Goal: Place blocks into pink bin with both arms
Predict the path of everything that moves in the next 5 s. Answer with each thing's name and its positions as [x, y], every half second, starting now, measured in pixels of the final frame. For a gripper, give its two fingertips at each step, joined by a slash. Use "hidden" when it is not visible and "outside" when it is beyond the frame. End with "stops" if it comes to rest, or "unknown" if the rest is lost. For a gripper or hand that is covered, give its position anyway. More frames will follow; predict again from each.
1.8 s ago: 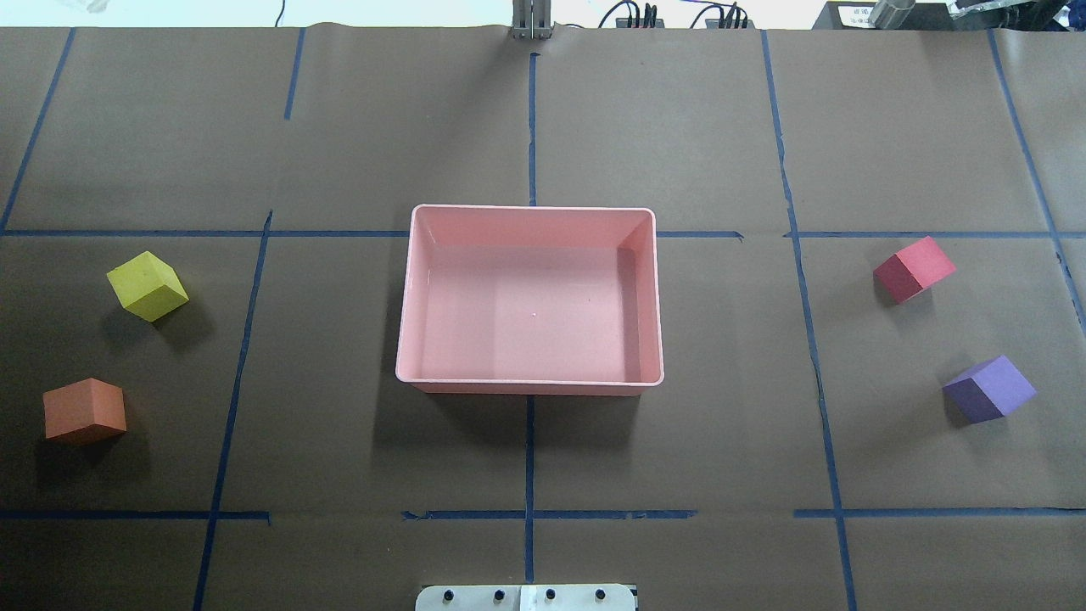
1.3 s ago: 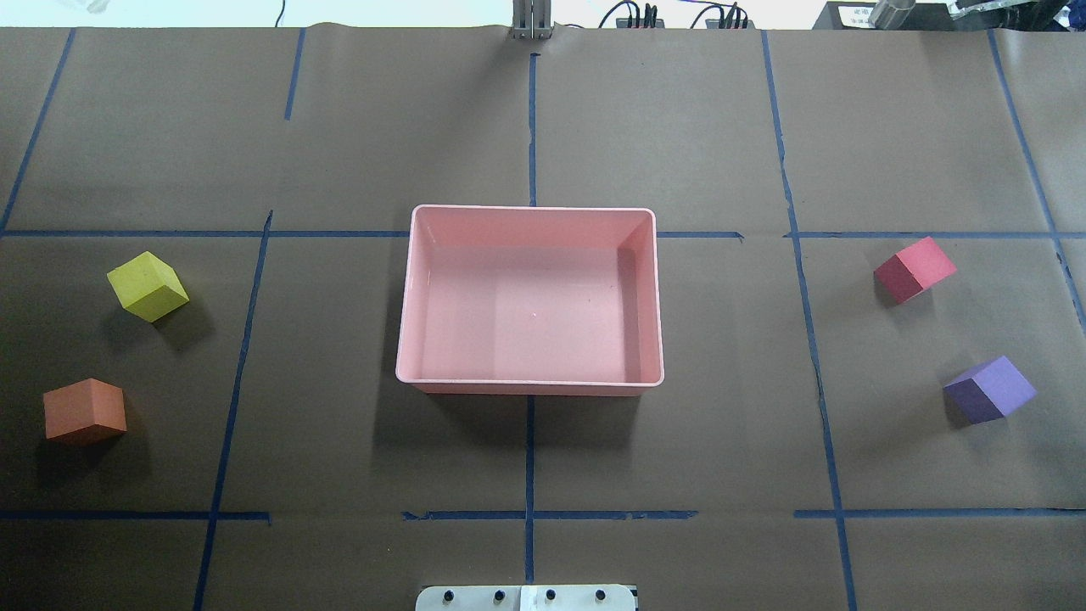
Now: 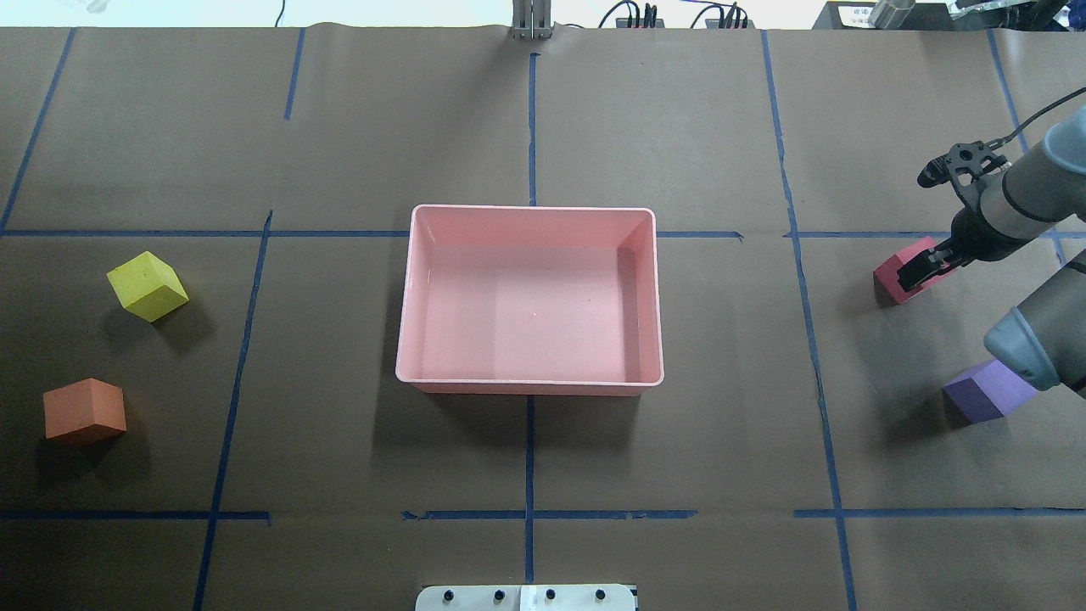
red block: [915, 270] [904, 270] [883, 233] [758, 254] [631, 275] [538, 287] [527, 276] [517, 266] [509, 258] stops
robot's left gripper: outside outside outside outside outside outside outside [36, 235]/[70, 275] [82, 242]/[112, 281] [104, 263]/[133, 300] [133, 287]/[163, 321]
robot's right gripper: [901, 295]/[952, 271] [884, 290]/[919, 272] [858, 260]/[894, 245] [740, 234]/[781, 231] [590, 238]/[637, 251] [535, 251]/[606, 274] [618, 248]/[693, 253] [760, 217]/[832, 202] [844, 202]/[913, 182] [857, 207]/[926, 188] [861, 210]/[929, 191]

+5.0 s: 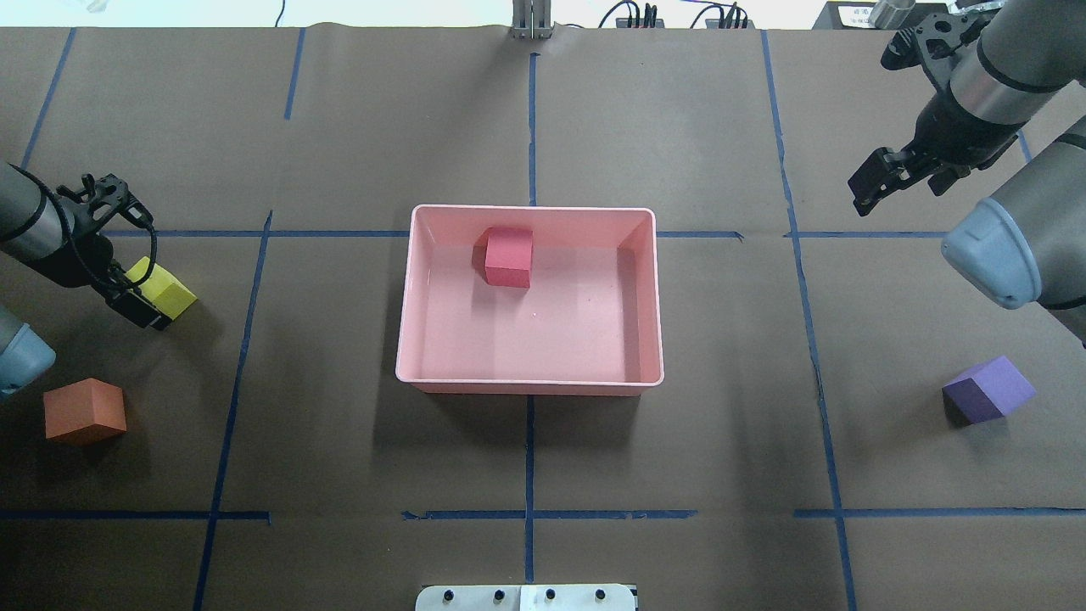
yellow block: [160, 290] [181, 279] [219, 243] [277, 225] [359, 272] [441, 319] stops
purple block: [989, 389] [989, 389] [989, 389] [989, 389] [989, 389] [989, 389] [989, 389] [989, 389] [954, 371] [874, 335] [737, 297]
robot's left gripper: [134, 288]/[164, 322] [156, 285]/[177, 308] [204, 241]/[229, 255] [297, 206]/[334, 210] [410, 264]/[464, 267] [419, 280]/[493, 282] [420, 280]/[494, 282] [417, 281]/[491, 284] [403, 284]/[476, 293] [335, 268]/[402, 291] [231, 239]/[284, 279]
robot's right gripper: [861, 210]/[930, 191] [865, 214]/[934, 195] [901, 231]/[969, 208] [980, 276]/[1040, 245] [1033, 340]/[1084, 306] [1019, 386]/[1067, 352] [999, 414]/[1045, 380] [984, 422]/[1025, 390] [945, 396]/[977, 379] [839, 338]/[877, 333] [700, 294]/[744, 297]

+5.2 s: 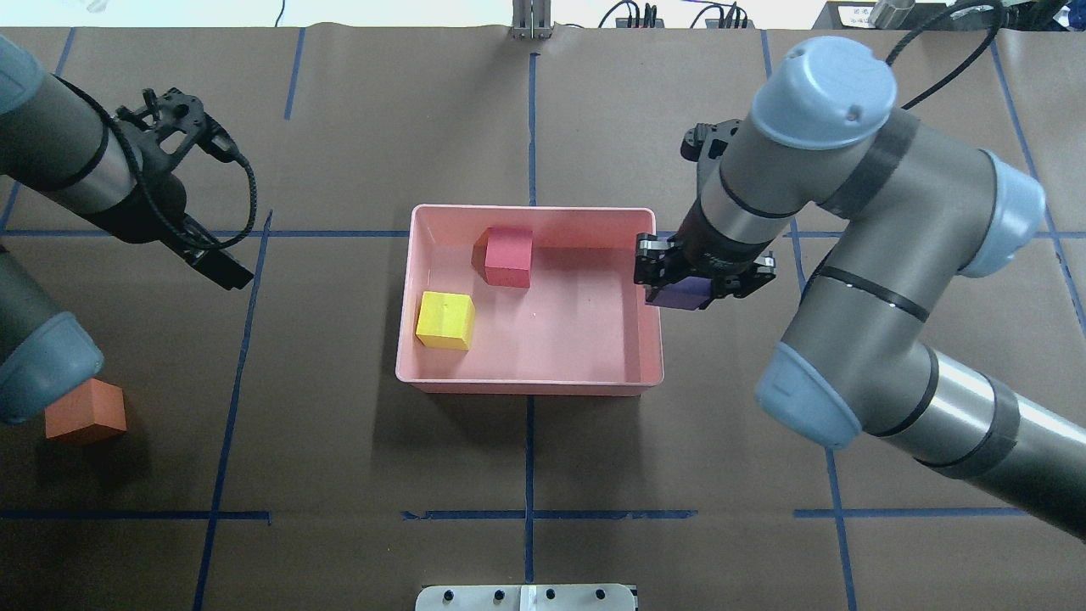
purple block: [680, 282] [593, 347] stops
orange block: [85, 411] [85, 411] [85, 411] [85, 411] [85, 411] [84, 411] [83, 413] [91, 405] [125, 374] [224, 313] [329, 289]
robot's left gripper: [191, 234]/[239, 279] [133, 253]/[170, 304] [43, 320]/[96, 354] [7, 357]/[80, 355] [12, 391]/[85, 381] [30, 407]/[98, 398] [48, 415]/[113, 407] [75, 416]/[115, 412] [118, 379]/[155, 378] [217, 307]/[255, 305] [325, 289]/[368, 283]
robot's right gripper: [647, 298]/[693, 305] [567, 338]/[629, 347] [603, 317]/[677, 324] [663, 288]/[737, 289] [688, 288]/[762, 287] [699, 293]/[773, 292] [702, 294]/[777, 293] [705, 295]/[779, 294] [711, 289]/[784, 284] [787, 257]/[859, 245] [921, 232]/[988, 211]

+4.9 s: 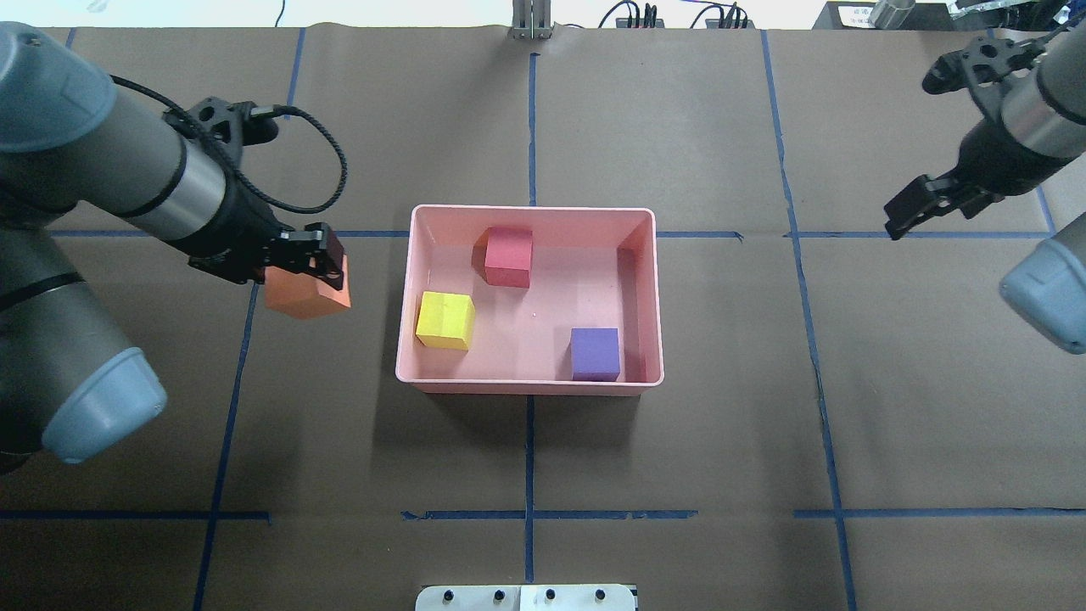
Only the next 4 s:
orange block: [307, 285] [391, 300] [482, 327] [545, 346] stops
robot's left gripper: [293, 284]/[336, 280] [414, 295]/[458, 290] [468, 285]/[529, 281] [380, 264]/[451, 272] [151, 174]/[214, 200] outside outside outside outside
robot's right gripper: [885, 234]/[953, 215] [1032, 238]/outside outside outside outside outside stops

